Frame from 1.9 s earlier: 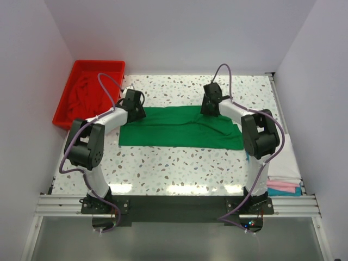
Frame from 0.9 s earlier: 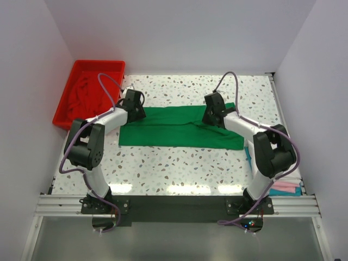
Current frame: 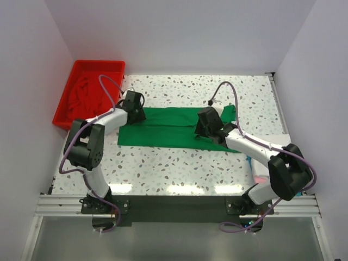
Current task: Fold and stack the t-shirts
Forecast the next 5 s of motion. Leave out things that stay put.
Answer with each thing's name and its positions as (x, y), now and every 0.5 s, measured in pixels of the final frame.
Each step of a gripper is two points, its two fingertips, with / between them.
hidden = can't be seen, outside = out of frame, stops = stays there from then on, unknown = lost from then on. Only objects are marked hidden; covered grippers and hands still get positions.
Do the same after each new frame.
green t-shirt: (179, 128) (182, 129) (184, 128) (184, 127) (184, 127) (190, 130) (194, 132) (195, 132) (195, 132) (195, 132) (194, 135)
robot's left gripper: (137, 120)/(143, 118) (136, 125)/(140, 124) (147, 146)/(152, 144) (159, 138)/(168, 138) (157, 145)/(160, 145) (169, 153)/(171, 153) (184, 158)/(190, 159) (166, 157)/(175, 157) (159, 174)/(168, 175) (165, 176)/(170, 176) (170, 186)/(170, 186)
robot's right gripper: (198, 128)/(204, 130) (216, 126)/(222, 129) (207, 100)/(213, 102) (199, 99)/(213, 100) (213, 106)/(218, 108) (206, 97)/(211, 97) (205, 98)/(215, 98) (209, 123)/(220, 125) (209, 168)/(218, 171) (210, 181)/(218, 184) (210, 186)/(211, 186)

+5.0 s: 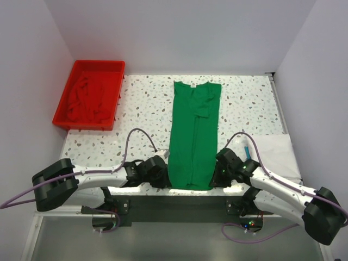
green t-shirt: (194, 135) (193, 136) (193, 126) (193, 122) (193, 119) (193, 119) (193, 119) (191, 119) (176, 129) (173, 132) (173, 132)
robot's left gripper: (170, 185)/(170, 185) (170, 180)/(171, 180) (175, 151)/(176, 151) (176, 133)/(176, 133) (175, 124)/(175, 124) (165, 116)/(174, 114) (177, 121)/(179, 121) (173, 121)/(176, 120) (156, 136)/(159, 135) (153, 137)/(156, 137) (151, 131)/(159, 129)
robot's right gripper: (210, 185)/(211, 186) (211, 177)/(211, 177) (208, 155)/(208, 155) (213, 139)/(213, 139) (211, 126)/(211, 126) (208, 120)/(218, 125) (200, 125)/(206, 127) (200, 124)/(206, 126) (180, 134)/(187, 135) (193, 133)/(200, 134) (193, 133)/(203, 135)

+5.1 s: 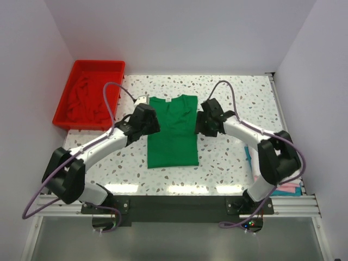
green t-shirt: (173, 132) (173, 132) (173, 132) (173, 132) (173, 132) (174, 144) (176, 139) (177, 131) (177, 124) (177, 119) (177, 119)
robot's left gripper: (150, 128)/(159, 126) (143, 161)/(152, 159) (143, 167)/(151, 164) (147, 165)/(153, 163) (152, 165)/(153, 164) (153, 176)/(153, 176) (155, 162)/(155, 162) (154, 139)/(154, 139) (156, 105)/(157, 105) (148, 100)/(155, 97) (179, 119)/(181, 118)
robot's right gripper: (195, 133)/(205, 135) (197, 167)/(205, 168) (196, 162)/(203, 165) (193, 162)/(201, 165) (195, 164)/(196, 164) (196, 176)/(196, 176) (201, 165)/(201, 165) (203, 141)/(203, 141) (197, 103)/(197, 103) (200, 103)/(210, 106) (194, 113)/(206, 116)

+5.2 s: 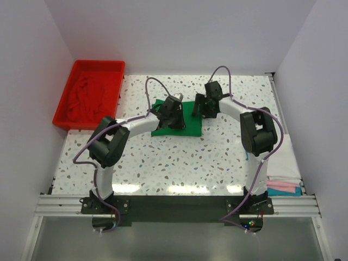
green t-shirt: (177, 119) (177, 119) (186, 120) (211, 120) (234, 122) (252, 125) (269, 128) (275, 126) (276, 142) (275, 160) (275, 160)
robot's left gripper: (184, 126)/(185, 126) (185, 130)/(187, 130) (184, 128)/(185, 127) (184, 119)/(185, 119) (183, 120)/(185, 119) (183, 122)/(185, 122) (183, 124)/(185, 124) (183, 124)/(185, 124) (187, 127)/(188, 127) (185, 135)/(187, 136) (172, 132)/(175, 132)
robot's right gripper: (193, 114)/(205, 116) (191, 117)/(198, 118) (203, 121)/(203, 121) (230, 118)/(230, 118) (263, 118)/(263, 118) (280, 118)/(280, 118) (285, 119)/(285, 119) (290, 115)/(290, 115) (285, 127)/(296, 144) (277, 138)/(293, 157) (227, 130)/(245, 138)

